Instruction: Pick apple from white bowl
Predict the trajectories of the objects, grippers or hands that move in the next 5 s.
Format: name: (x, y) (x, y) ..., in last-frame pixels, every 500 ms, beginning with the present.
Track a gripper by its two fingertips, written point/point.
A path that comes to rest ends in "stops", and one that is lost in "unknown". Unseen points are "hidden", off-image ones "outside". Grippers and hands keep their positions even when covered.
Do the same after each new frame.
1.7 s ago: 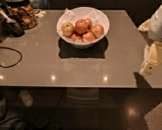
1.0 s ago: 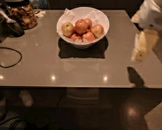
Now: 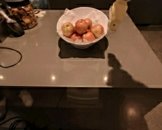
robot gripper: (112, 31)/(110, 0) (106, 31)/(105, 0) (98, 28)/(98, 1) (92, 25)/(92, 2) (88, 25)/(88, 4) (87, 26)/(86, 6) (85, 27)/(85, 9) (84, 29)/(84, 11) (83, 31)/(83, 13) (82, 32)/(82, 15) (82, 33)/(82, 16)

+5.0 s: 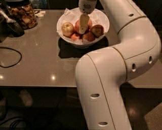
red apple: (81, 27) (81, 27) (81, 27) (81, 27) (81, 26) (80, 24) (78, 21) (76, 16) (75, 11) (75, 7) (78, 7)
robot gripper: (82, 33)/(82, 16) (82, 33)/(81, 18) (81, 33)/(81, 20) (81, 33)/(81, 22) (80, 32)/(81, 21) (79, 31)/(80, 20) (78, 28)/(78, 17) (76, 24)/(76, 12) (76, 19)/(75, 7) (76, 15)/(75, 3) (79, 15)/(78, 3)

